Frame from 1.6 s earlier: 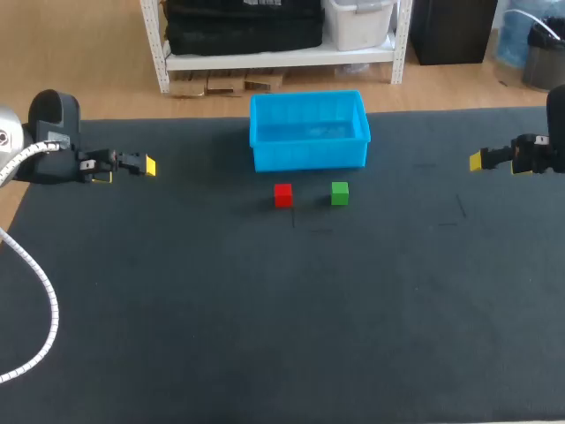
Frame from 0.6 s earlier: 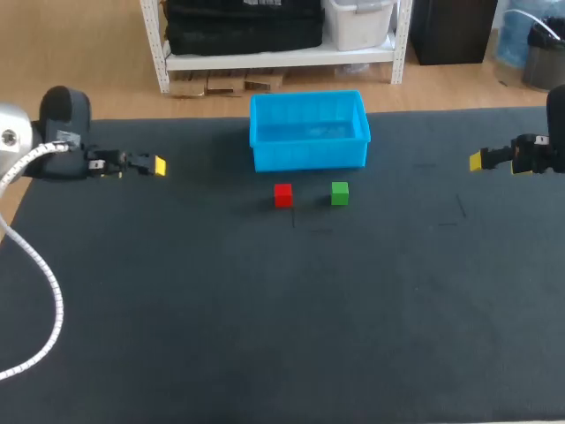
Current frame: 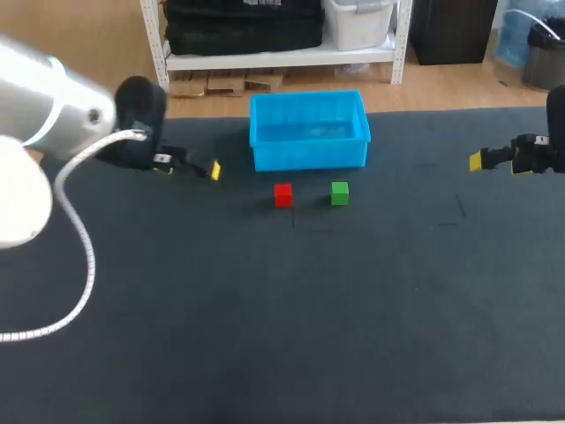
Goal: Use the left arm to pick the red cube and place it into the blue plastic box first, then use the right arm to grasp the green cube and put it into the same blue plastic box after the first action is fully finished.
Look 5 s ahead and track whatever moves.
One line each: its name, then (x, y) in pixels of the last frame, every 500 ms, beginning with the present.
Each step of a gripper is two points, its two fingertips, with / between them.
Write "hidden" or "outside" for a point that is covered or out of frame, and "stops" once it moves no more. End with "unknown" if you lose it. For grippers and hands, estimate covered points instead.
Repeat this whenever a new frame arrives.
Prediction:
robot's left gripper: (170, 169)/(213, 175) (197, 164)/(244, 167) (196, 164)/(245, 168) (216, 169)/(267, 168) (228, 170)/(279, 168) (244, 182)/(293, 177) (252, 192)/(299, 187) (254, 196)/(300, 191) (256, 198)/(301, 194) (268, 199)/(287, 197) (272, 194)/(287, 193)

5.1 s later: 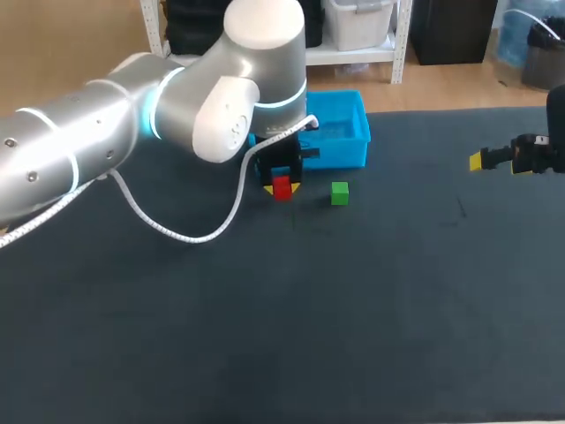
red cube: (282, 188) (275, 172) (269, 155) (263, 139) (275, 113) (282, 107) (280, 110) (281, 116) (279, 143) stops
robot's left gripper: (272, 190)/(288, 189) (270, 158)/(287, 156) (252, 152)/(269, 151) (255, 140)/(272, 140) (268, 115)/(284, 114) (274, 109)/(290, 109) (273, 111)/(288, 111) (273, 113)/(290, 113) (262, 107)/(305, 107) (250, 108)/(293, 113) (221, 121)/(264, 127)

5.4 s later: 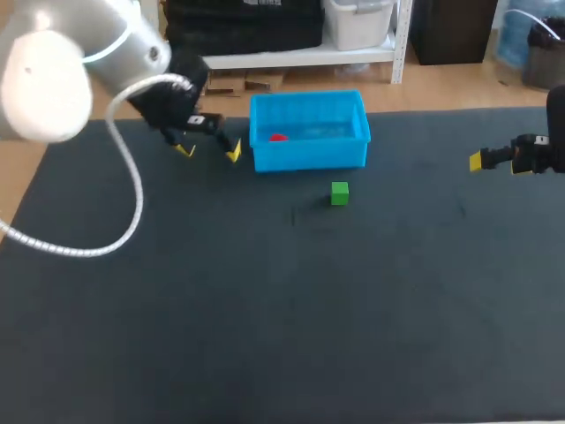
robot's left gripper: (192, 151)/(233, 156) (165, 179)/(204, 188) (158, 189)/(195, 200) stops
robot's right gripper: (472, 167)/(512, 170) (472, 167)/(512, 170) (472, 167)/(512, 170) (467, 159)/(507, 159) (413, 151)/(461, 146) (382, 160)/(428, 155) (381, 158)/(428, 153) (357, 162)/(405, 158) (338, 168)/(385, 166) (324, 177)/(369, 174) (323, 193)/(367, 189)

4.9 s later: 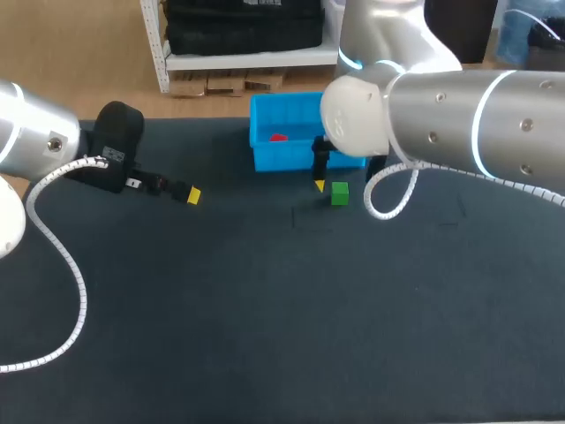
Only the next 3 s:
green cube: (340, 193) (340, 193) (343, 191) (344, 182) hidden hidden hidden
robot's right gripper: (324, 190)/(368, 186) (321, 199)/(365, 194) (335, 198)/(351, 196) (335, 177)/(350, 175) (329, 131)/(345, 127) (334, 123)/(349, 119) (335, 112)/(349, 108)

